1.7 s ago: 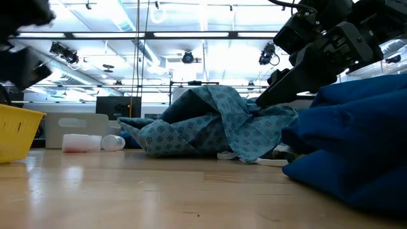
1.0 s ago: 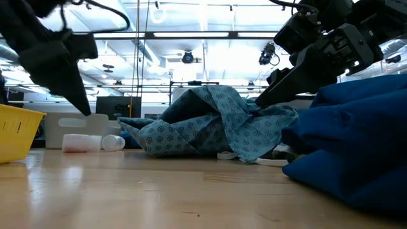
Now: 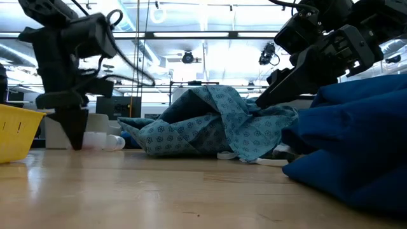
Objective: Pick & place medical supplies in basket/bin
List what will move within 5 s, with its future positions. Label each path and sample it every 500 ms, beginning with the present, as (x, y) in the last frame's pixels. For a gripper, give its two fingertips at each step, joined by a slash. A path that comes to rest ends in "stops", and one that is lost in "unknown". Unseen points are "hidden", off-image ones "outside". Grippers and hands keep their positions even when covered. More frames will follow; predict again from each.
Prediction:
translucent bottle with pink pills: (87, 141) (128, 106) (162, 37) (146, 69) (112, 96) hidden hidden hidden hidden hidden hidden
clear pill bottle with white cap: (113, 142) (113, 142) (113, 142) (113, 142) (113, 142) (113, 142) (113, 142) (113, 142) (116, 143) (120, 143) (124, 143)
robot's left gripper: (81, 146)/(79, 148) (121, 123)/(119, 123) (164, 48)/(164, 42) (145, 75)/(151, 75) (109, 97)/(117, 99) (95, 117)/(106, 120) (102, 114)/(113, 116) (130, 101)/(135, 97) (115, 126)/(122, 123) (110, 136)/(119, 135) (119, 136)/(128, 133)

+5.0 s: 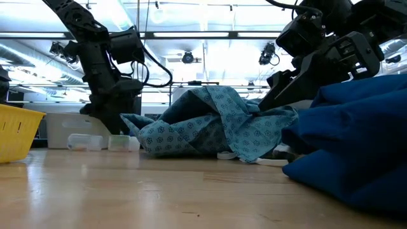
clear pill bottle with white cap: (124, 143) (119, 144) (117, 144) (117, 144) (116, 144) (115, 144) (116, 144) (118, 144) (118, 144) (117, 144) (129, 122)
robot's left gripper: (119, 136)/(128, 133) (121, 136)/(123, 133) (134, 123)/(131, 123) (127, 123)/(132, 119) (122, 138)/(128, 137) (120, 140)/(125, 138) (123, 138)/(126, 137) (131, 121)/(132, 121) (121, 136)/(125, 137) (121, 147)/(123, 151) (129, 131)/(132, 134)

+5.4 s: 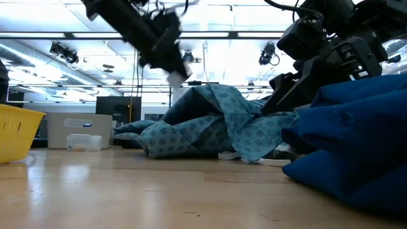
clear pill bottle with white cap: (180, 74) (164, 74) (121, 79) (100, 106) (87, 123) hidden hidden hidden hidden hidden hidden
clear pill bottle with white cap: (84, 142) (84, 142) (84, 142) (84, 142) (84, 142) (85, 142) (90, 143) stops
robot's left gripper: (181, 79)/(186, 77) (167, 73)/(174, 72) (120, 80)/(129, 79) (105, 100)/(114, 100) (106, 123)/(114, 123) (116, 113)/(130, 114) (143, 95)/(152, 96) (129, 93)/(121, 88) (111, 115)/(101, 116) (101, 131)/(101, 135) (92, 130)/(92, 135)

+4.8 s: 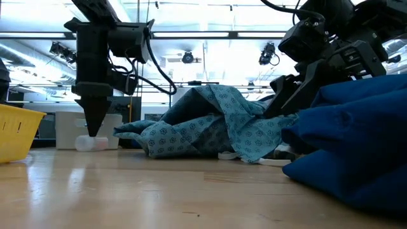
clear pill bottle with white cap: (92, 143) (92, 143) (93, 143) (101, 137) (145, 97) (149, 79) (117, 91) (103, 116) (95, 126) hidden hidden
robot's left gripper: (94, 132)/(95, 135) (95, 133)/(96, 138) (95, 143)/(96, 149) (97, 145)/(97, 148) (158, 96)/(161, 96) (155, 81)/(161, 79) (116, 92)/(124, 92) (100, 118)/(108, 119) (99, 123)/(107, 124) (99, 120)/(110, 123) (136, 76)/(144, 75)
robot's right gripper: (282, 111)/(266, 114) (282, 111)/(266, 114) (282, 111)/(266, 114) (282, 111)/(266, 114) (282, 111)/(266, 114) (279, 106)/(263, 110) (277, 103)/(261, 107) (277, 103)/(261, 107) (277, 104)/(261, 107) (277, 104)/(261, 108) (272, 99)/(257, 103)

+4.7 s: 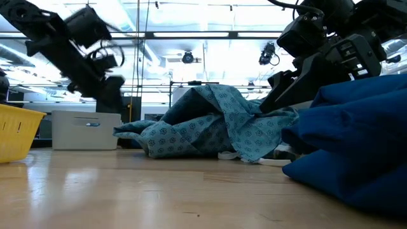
light blue patterned hospital gown: (213, 125) (213, 125) (213, 125) (213, 125) (212, 127) (206, 131) (194, 135) (204, 125) (222, 95) (242, 77) (262, 63)
robot's left gripper: (112, 108)/(122, 109) (147, 53)/(151, 48) (139, 33)/(134, 26) (128, 48)/(124, 42) (128, 54)/(125, 49) (128, 57)/(125, 52) (128, 59)/(125, 53) stops
robot's right gripper: (277, 104)/(261, 107) (264, 85)/(251, 90) (249, 76)/(239, 79) (247, 83)/(240, 82) (249, 100)/(242, 98) (243, 149)/(236, 144) (225, 167)/(222, 164) (226, 134)/(226, 134) (233, 59)/(233, 59) (242, 30)/(242, 30) (256, 6)/(256, 6)

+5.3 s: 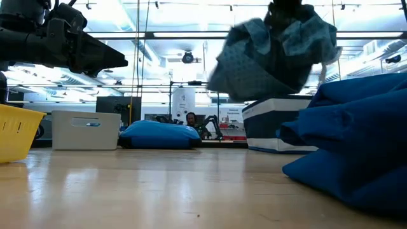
light blue patterned hospital gown: (273, 55) (296, 78) (300, 105) stops
dark blue cloth: (356, 142) (356, 142) (356, 142) (356, 142) (356, 142) (356, 142) (356, 142) (352, 144) (341, 148) (329, 151) (335, 147)
robot's right gripper: (270, 25)/(270, 25) (288, 56)/(288, 56) (292, 109)/(292, 108) (280, 119)/(284, 115) (274, 104)/(277, 100) (272, 82)/(272, 80) (305, 49)/(294, 61) outside outside (378, 187)/(338, 168) (357, 169)/(356, 169)

